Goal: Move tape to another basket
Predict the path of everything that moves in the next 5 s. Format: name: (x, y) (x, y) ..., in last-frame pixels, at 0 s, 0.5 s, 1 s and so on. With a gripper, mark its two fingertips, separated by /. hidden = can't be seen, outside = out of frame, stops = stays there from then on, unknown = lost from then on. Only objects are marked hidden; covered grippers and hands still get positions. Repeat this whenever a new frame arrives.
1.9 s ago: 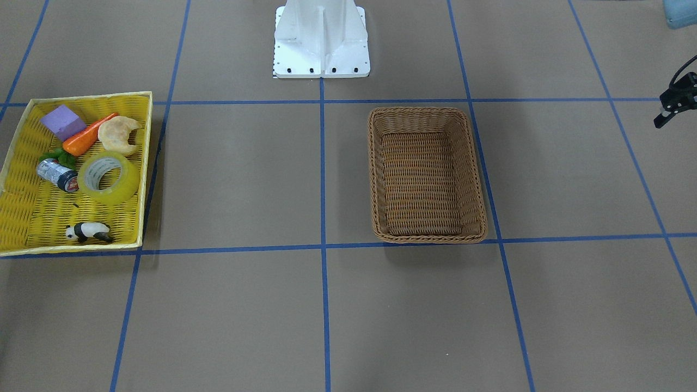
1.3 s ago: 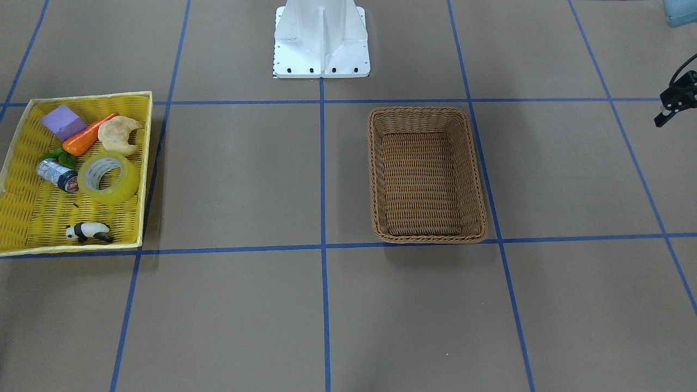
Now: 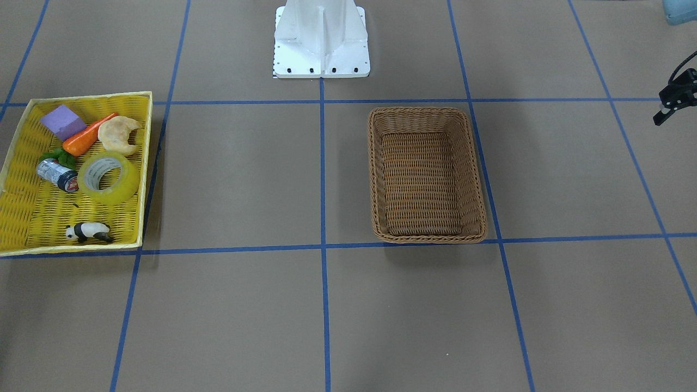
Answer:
yellow tape roll: (108, 177) (108, 177) (108, 177) (108, 177) (108, 177) (108, 177) (108, 177) (109, 174) (120, 152) (131, 129) (136, 106)
robot's left gripper: outside/(657, 124) outside/(656, 124) outside/(655, 124) outside/(655, 125) outside/(655, 126) outside/(655, 126) outside/(655, 126) outside/(655, 126) outside/(654, 127) (657, 137)/(619, 125) (594, 131)/(559, 114)
robot's right gripper: outside outside (17, 188)/outside (81, 186)/(38, 201) (101, 181)/(61, 200) (98, 179)/(62, 200) (99, 181)/(68, 199) (95, 186)/(85, 192) (92, 176)/(84, 182) (107, 161)/(100, 167) (132, 114)/(127, 122)

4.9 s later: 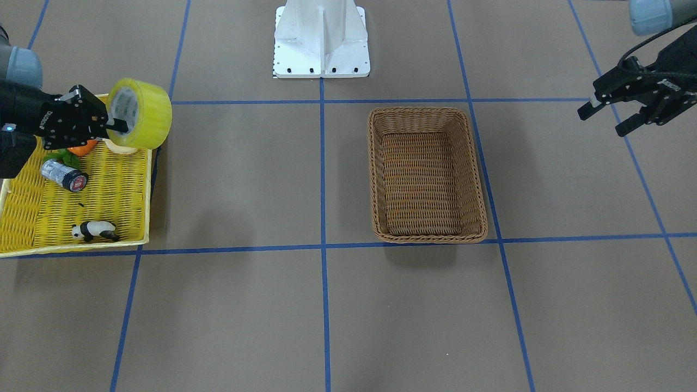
yellow tape roll: (138, 113) (132, 90) (125, 66) (125, 48) (158, 68) (186, 81) (208, 87) (232, 92) (265, 92) (279, 89) (285, 85)
robot's left gripper: (615, 133)/(580, 118) (525, 117)/(492, 97) (432, 93)/(400, 67) (360, 79)/(333, 46) (300, 61)/(276, 18) (269, 53)/(250, 6) (275, 58)/(258, 6) (298, 81)/(287, 26) (295, 84)/(285, 26) (288, 76)/(278, 17) (284, 74)/(275, 20)
robot's right gripper: (128, 129)/(122, 136) (138, 78)/(135, 86) (126, 65)/(127, 75) (134, 72)/(138, 82) (161, 88)/(165, 97) (209, 99)/(213, 106) (232, 106)/(235, 112) (249, 109)/(251, 115) (272, 108)/(274, 114) (283, 110)/(284, 116) (288, 101)/(289, 109)

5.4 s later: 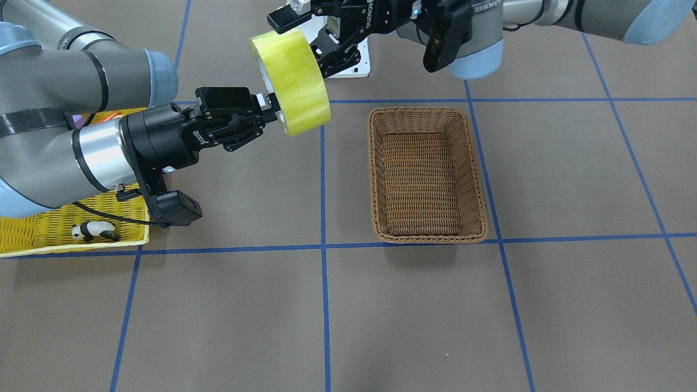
yellow tape roll: (291, 81) (293, 80) (296, 76) (304, 64) (313, 52) (367, 90) (418, 116) (461, 132) (487, 139) (467, 147) (443, 160)
robot's left gripper: (281, 72)/(273, 27) (279, 69)/(272, 29) (275, 61)/(272, 44) (275, 51)/(273, 35) (299, 36)/(298, 20) (349, 72)/(347, 60) (408, 123)/(403, 115) (451, 132)/(442, 128) (464, 147)/(454, 147) (442, 138)/(433, 139) (419, 158)/(410, 159)
robot's right gripper: (291, 99)/(292, 107) (294, 97)/(295, 105) (297, 92)/(298, 109) (294, 89)/(295, 116) (265, 87)/(269, 120) (213, 84)/(220, 123) (150, 109)/(150, 150) (97, 128)/(89, 168) (71, 142)/(53, 177) (60, 149)/(31, 178) (48, 177)/(5, 199)

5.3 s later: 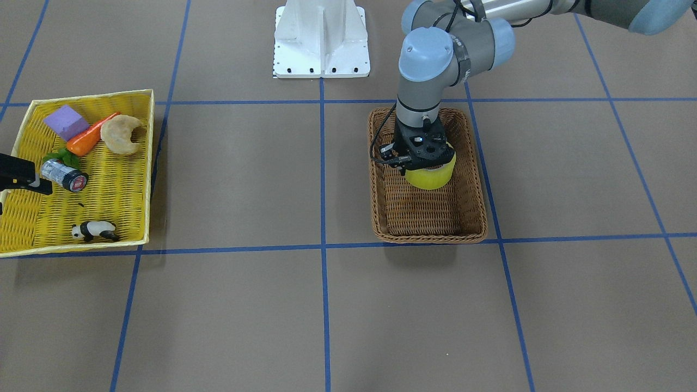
robot's left gripper: (412, 171)/(403, 173) (407, 177)/(398, 178) (412, 175)/(392, 178) (454, 170)/(413, 173) (597, 189)/(547, 184) outside/(665, 176) outside outside outside outside outside
robot's right gripper: (50, 189)/(5, 209) (49, 196)/outside (49, 195)/(0, 214) (44, 193)/outside (9, 183)/outside outside outside outside stops

